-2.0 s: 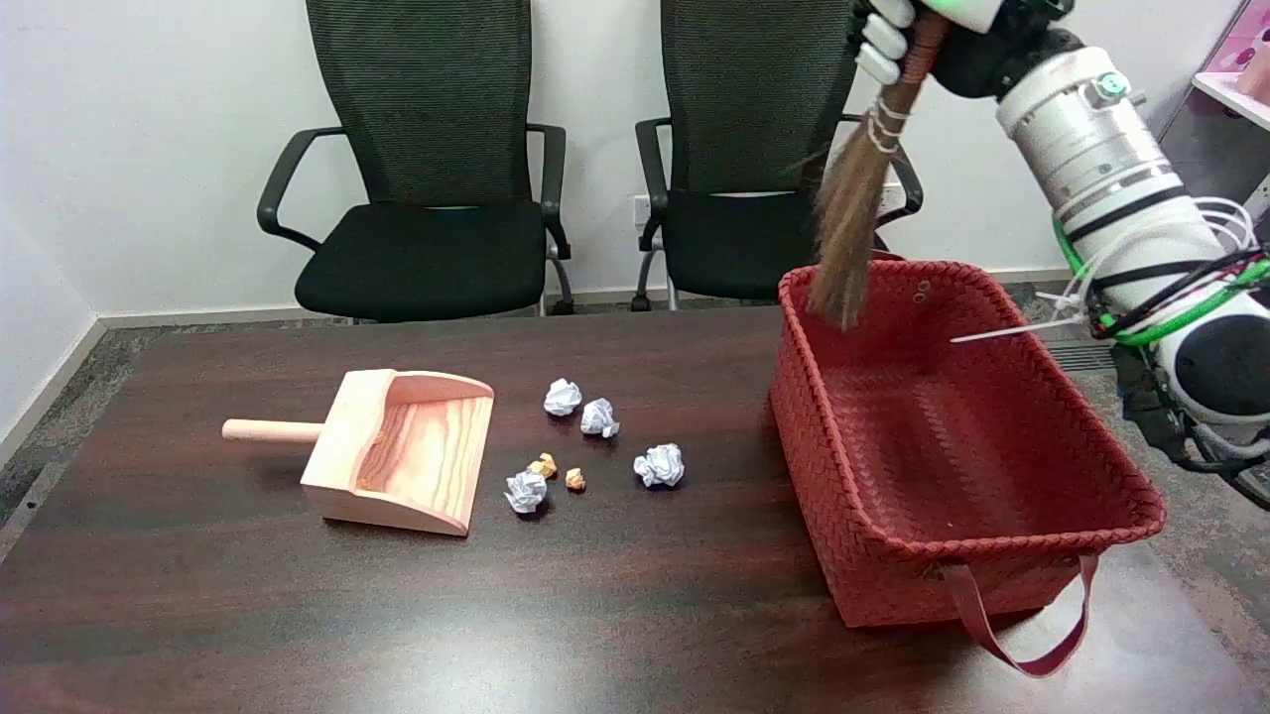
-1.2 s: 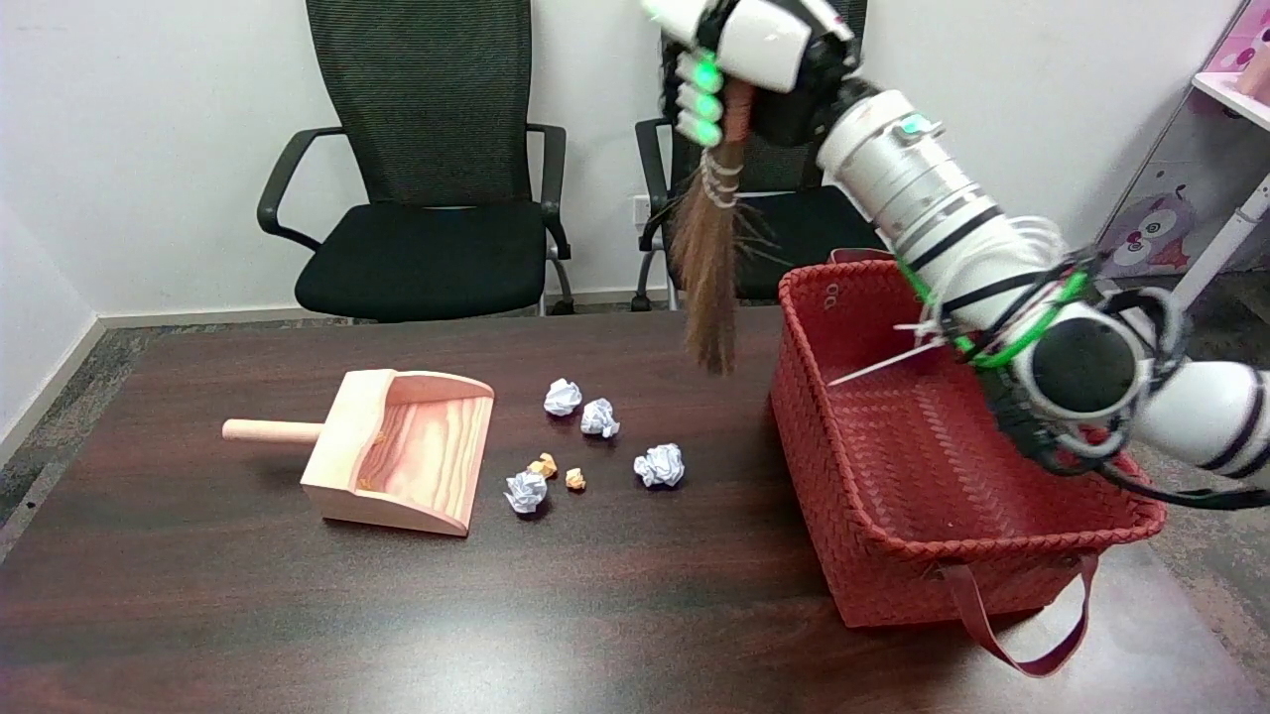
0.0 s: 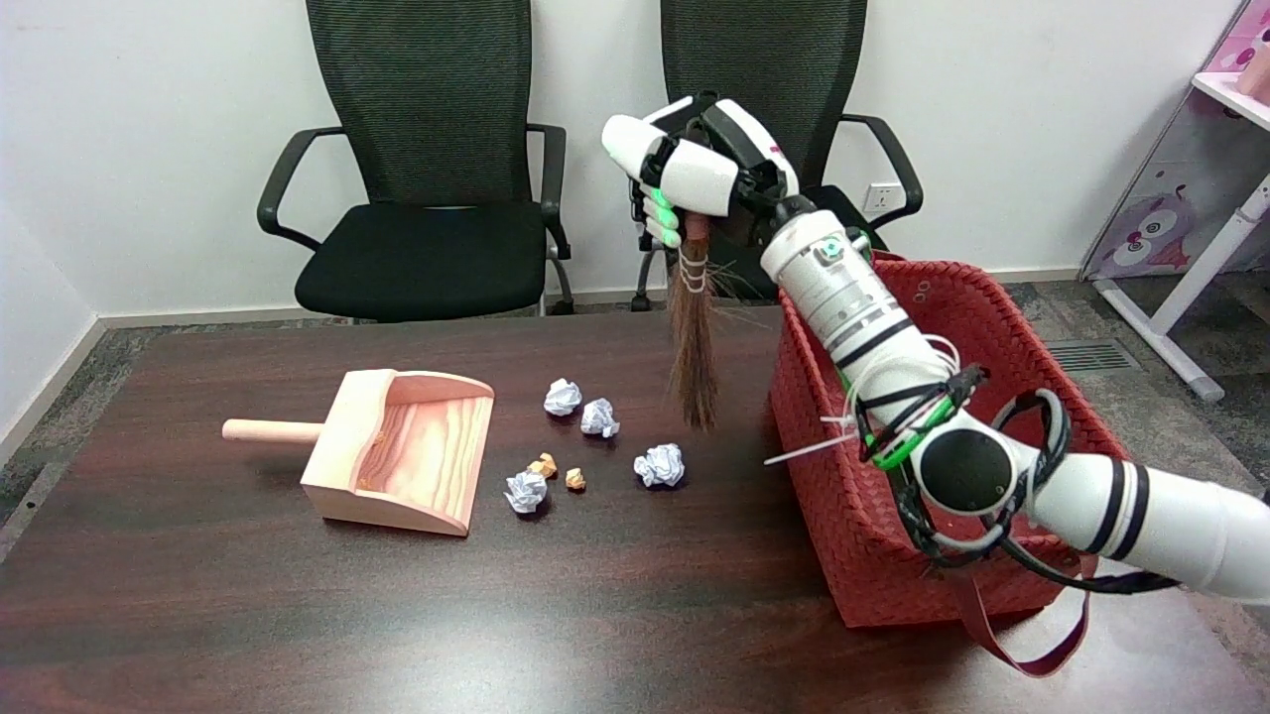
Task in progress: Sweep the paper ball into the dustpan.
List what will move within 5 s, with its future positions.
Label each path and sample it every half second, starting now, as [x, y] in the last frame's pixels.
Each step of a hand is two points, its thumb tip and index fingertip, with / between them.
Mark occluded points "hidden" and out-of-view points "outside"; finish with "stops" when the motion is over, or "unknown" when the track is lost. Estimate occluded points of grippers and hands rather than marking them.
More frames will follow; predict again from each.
brown straw hand broom: [693, 317] [698, 357] [710, 397] [728, 387] [710, 398] [683, 409] [618, 426] [528, 440] [458, 406] [496, 371] [533, 335]
crumpled white paper ball: [562, 397] [562, 397] [562, 397] [562, 397] [562, 397] [562, 397] [558, 396] [541, 396] [532, 401] stops
crumpled white paper ball: [599, 418] [599, 418] [599, 418] [599, 418] [599, 418] [599, 418] [599, 418] hidden [424, 478] stops
crumpled white paper ball: [659, 466] [659, 466] [659, 466] [659, 466] [659, 466] [654, 466] [614, 472] [526, 495] [471, 523] [473, 532] [476, 541]
crumpled white paper ball: [526, 492] [526, 492] [526, 492] [526, 492] [526, 492] [526, 492] [523, 493] [495, 518] [435, 588] stops
red woven basket: [952, 444] [952, 444] [952, 444] [952, 444] [952, 444] [951, 444] [942, 445] [921, 449] stops
white five-fingered robot hand: [649, 171]/[661, 198] [653, 210]/[667, 238] [659, 250]/[673, 280] [653, 254]/[671, 286] [611, 288]/[634, 314] [561, 320]/[589, 341] [483, 333]/[507, 352] [432, 290]/[442, 317] [416, 210]/[419, 248] [432, 192]/[440, 228] [448, 173]/[461, 208]

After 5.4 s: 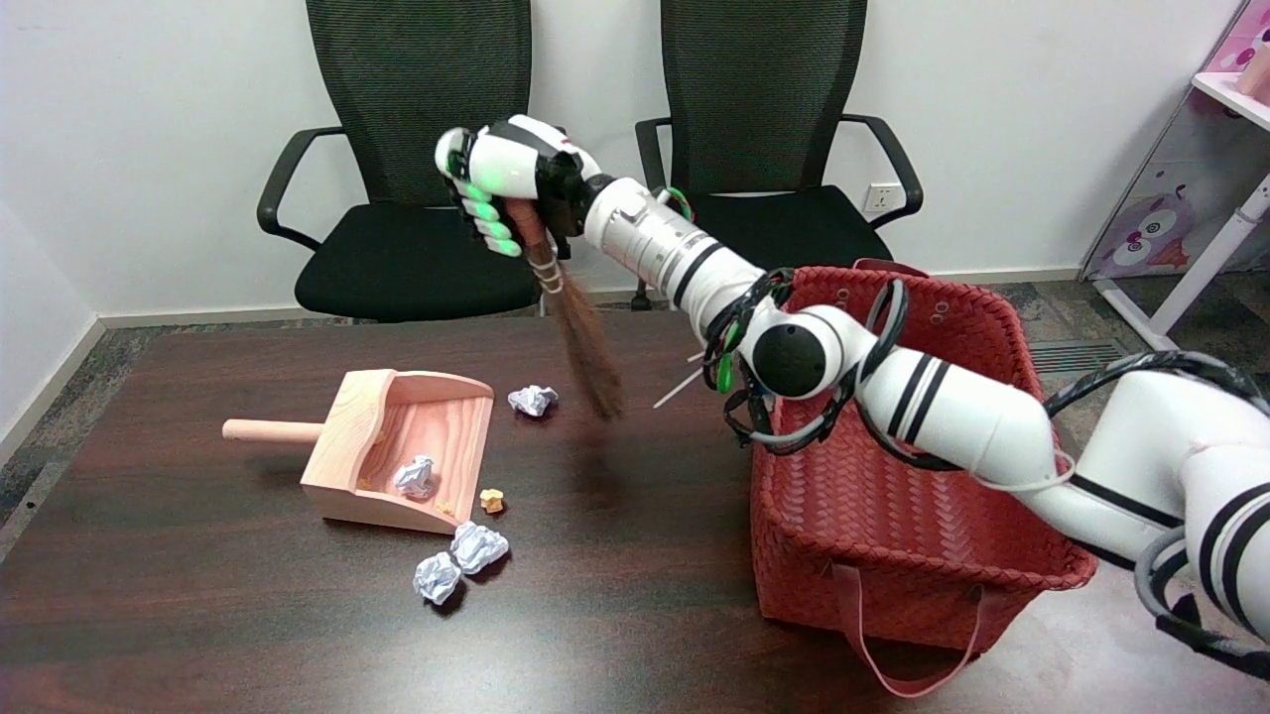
brown straw hand broom: [563, 307] [563, 338] [562, 369] [520, 405] [449, 418] [430, 405] [489, 402] [548, 399] [577, 411] [560, 445] [544, 480]
crumpled white paper ball: [532, 401] [532, 401] [532, 401] hidden hidden [444, 416] stops
white five-fingered robot hand: [460, 159]/[478, 192] [431, 224]/[453, 250] [401, 289]/[429, 308] [354, 309]/[383, 332] [304, 272]/[330, 307] [322, 231]/[340, 271] [426, 229]/[436, 264] [531, 227]/[532, 258] [567, 244]/[567, 271] [502, 287]/[512, 314] [437, 331]/[456, 357]

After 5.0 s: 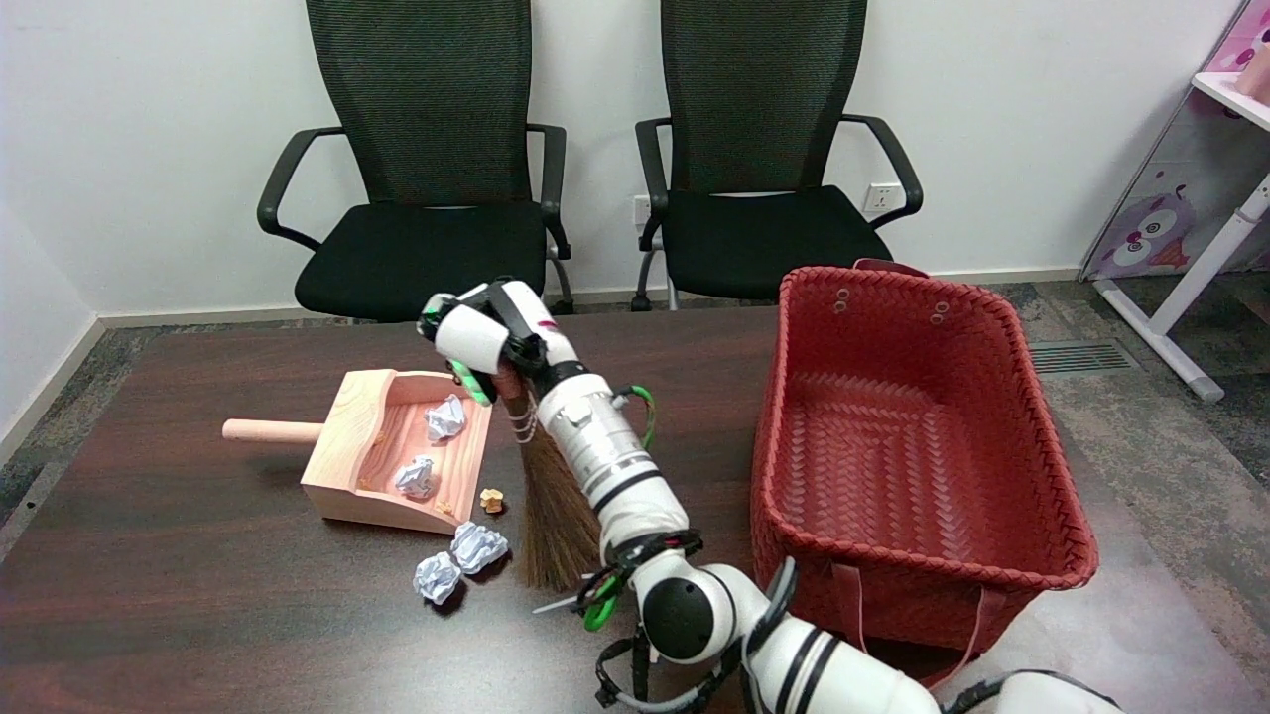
brown straw hand broom: [544, 480] [493, 452] [406, 432] [386, 399] [507, 331] [584, 270] [649, 212] [700, 210] [737, 244] [745, 276] [722, 317]
crumpled white paper ball: [413, 476] [408, 476] [389, 472] [387, 460] [407, 447] stops
crumpled white paper ball: [478, 547] [459, 553] [390, 575] [393, 573] [393, 573] [437, 548] [492, 516] [538, 482] [569, 452] stops
crumpled white paper ball: [437, 577] [429, 585] [399, 617] [399, 617] [399, 617] [436, 589] [482, 554] [533, 520] [577, 494] stops
small orange scrap: [444, 512] [444, 512] hidden [382, 483] [398, 489] stops
small orange scrap: [492, 500] [490, 500] hidden hidden [411, 494] stops
white five-fingered robot hand: [437, 331]/[456, 357] [410, 288]/[420, 319] [409, 233]/[405, 268] [440, 188]/[428, 222] [515, 147]/[506, 181] [598, 88]/[587, 116] [684, 25]/[668, 44] [749, 17]/[732, 41] [782, 48]/[769, 83] [741, 89]/[738, 125] [686, 144]/[685, 181]

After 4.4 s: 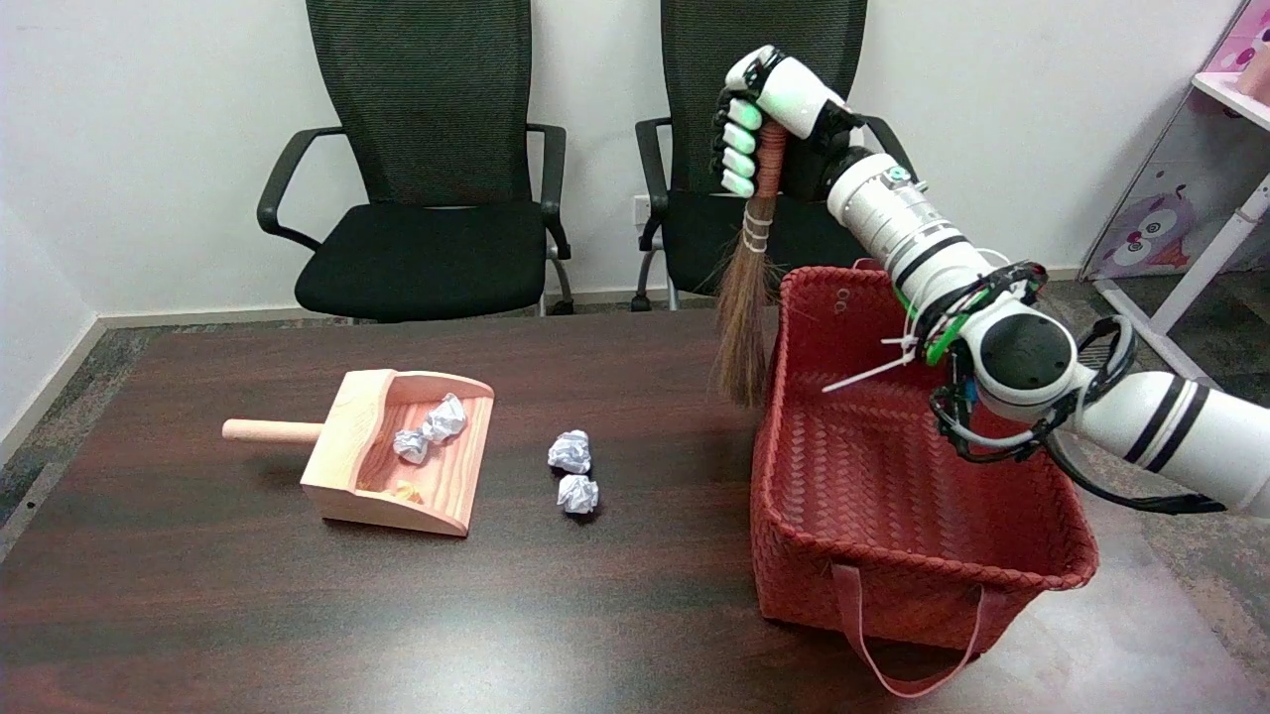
brown straw hand broom: [750, 268] [726, 307] [703, 357] [678, 397] [637, 390] [595, 382] [578, 383] [593, 394] [623, 421] [609, 438] [537, 429]
white five-fingered robot hand: [752, 79]/[748, 115] [698, 129]/[696, 167] [635, 204]/[640, 238] [571, 270]/[585, 302] [507, 285]/[530, 316] [455, 275]/[481, 305] [429, 273]/[458, 301] [437, 280]/[469, 305] [471, 296]/[503, 322] [464, 316]/[497, 338] [410, 299]/[437, 327]

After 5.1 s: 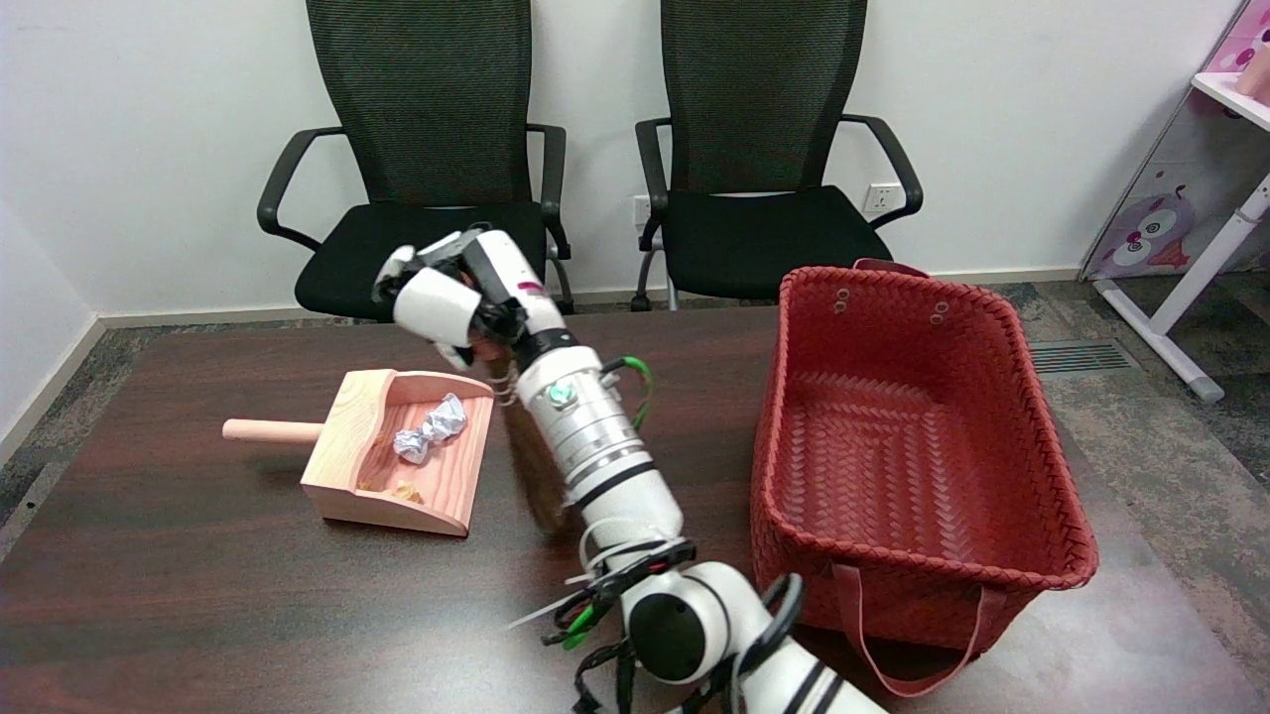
brown straw hand broom: [520, 426] [452, 430] [401, 422] [462, 397] [535, 393] [601, 377] [637, 397] [621, 420] [569, 440] [520, 440] [488, 420]
crumpled white paper ball: hidden hidden hidden [569, 452] [569, 452] [569, 452] [569, 452] [569, 452] [566, 454] [520, 474] hidden
crumpled white paper ball: hidden hidden [522, 516] [522, 516] [522, 516] [522, 516] [522, 516] [522, 516] [522, 516] [510, 514] [466, 498]
white five-fingered robot hand: [397, 294]/[423, 323] [407, 263]/[410, 295] [421, 228]/[405, 263] [433, 215]/[427, 249] [463, 224]/[466, 257] [504, 228]/[512, 264] [524, 270]/[540, 299] [494, 303]/[510, 333] [448, 303]/[460, 335] [429, 278]/[435, 309] [444, 234]/[442, 270]

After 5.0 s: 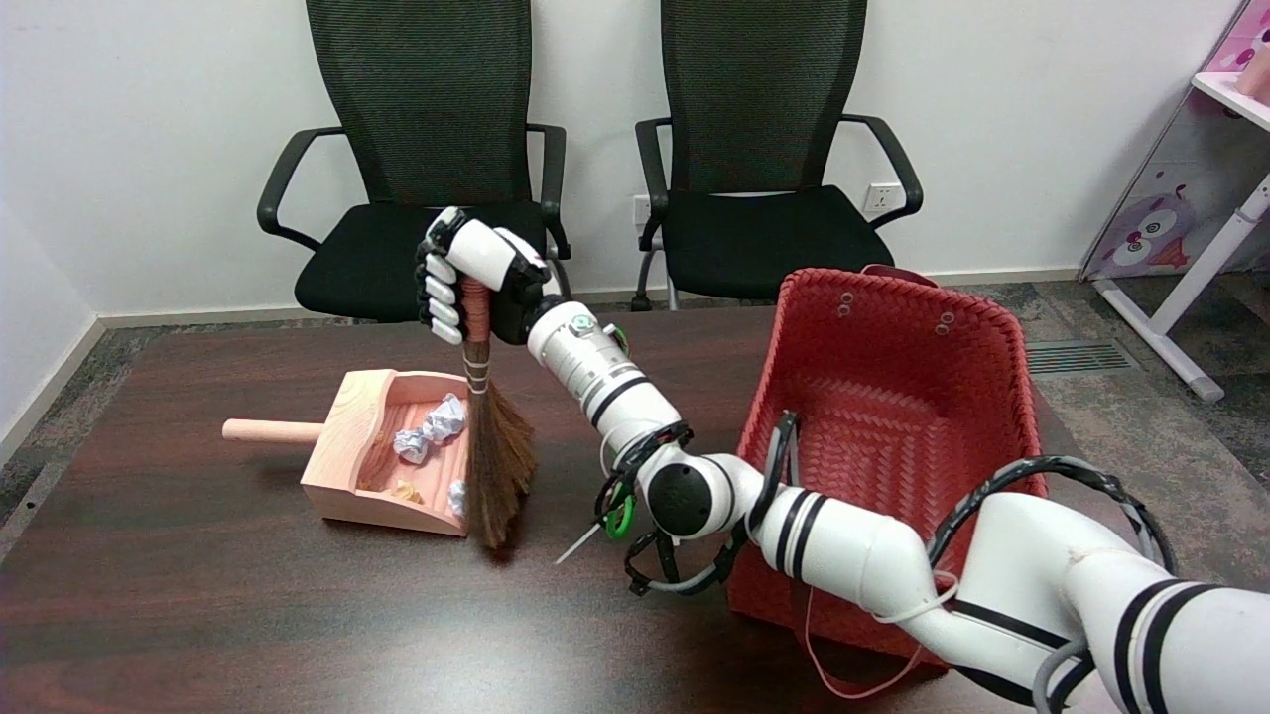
brown straw hand broom: [488, 420] [437, 393] [454, 353] [483, 323] [550, 357] [580, 401] [588, 408] [589, 393] [571, 405] [527, 426] [502, 440]
crumpled white paper ball: hidden [385, 482] [409, 483] [429, 484] stops
small orange scrap: [401, 490] hidden hidden [373, 470] stops
small orange scrap: [411, 494] hidden hidden [383, 482] stops
white five-fingered robot hand: [444, 234]/[442, 270] [492, 194]/[474, 224] [547, 159]/[521, 187] [592, 132]/[561, 159] [590, 175]/[572, 205] [571, 226]/[562, 258] [530, 246]/[526, 280] [461, 275]/[476, 299] [395, 299]/[425, 318] [344, 302]/[380, 324] [321, 299]/[359, 325]

